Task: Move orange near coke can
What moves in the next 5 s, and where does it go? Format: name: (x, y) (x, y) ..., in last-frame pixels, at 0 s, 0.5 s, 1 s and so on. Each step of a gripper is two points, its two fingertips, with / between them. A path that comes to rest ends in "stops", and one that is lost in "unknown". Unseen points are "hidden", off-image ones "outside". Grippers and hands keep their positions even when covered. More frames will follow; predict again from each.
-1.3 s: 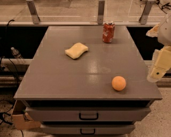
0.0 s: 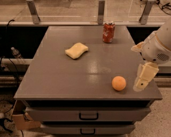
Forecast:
orange: (119, 83) (119, 83) (119, 83) (119, 83) (119, 83) (125, 73) (130, 64) (132, 59) (134, 51) (134, 44) (130, 43)
robot gripper: (137, 89)/(132, 49) (133, 94)/(127, 54) (129, 99)/(122, 60) (123, 97)/(117, 68) (118, 90)/(115, 77) (124, 81)/(121, 68) (129, 71)/(127, 59) (130, 67)/(128, 55) (131, 58)/(130, 48) (131, 49)/(130, 42) (127, 48)/(127, 41)

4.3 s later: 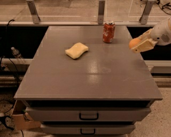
orange: (135, 44) (132, 43) (128, 42) (123, 42) (120, 40) (117, 39) (117, 39) stops
robot gripper: (132, 50)/(131, 42) (129, 48)/(128, 41) (125, 47)/(125, 40) (120, 47)/(121, 40) (117, 45)/(118, 39) (115, 44)/(115, 38) (114, 44)/(115, 38) (114, 44)/(115, 38) (113, 45)/(114, 38) (111, 47)/(114, 35) (110, 49)/(114, 33)

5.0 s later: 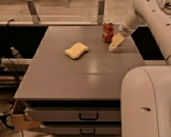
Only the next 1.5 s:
robot gripper: (110, 49)/(114, 33) (115, 48)/(119, 31) (122, 51)/(125, 32) (126, 53)/(130, 33)

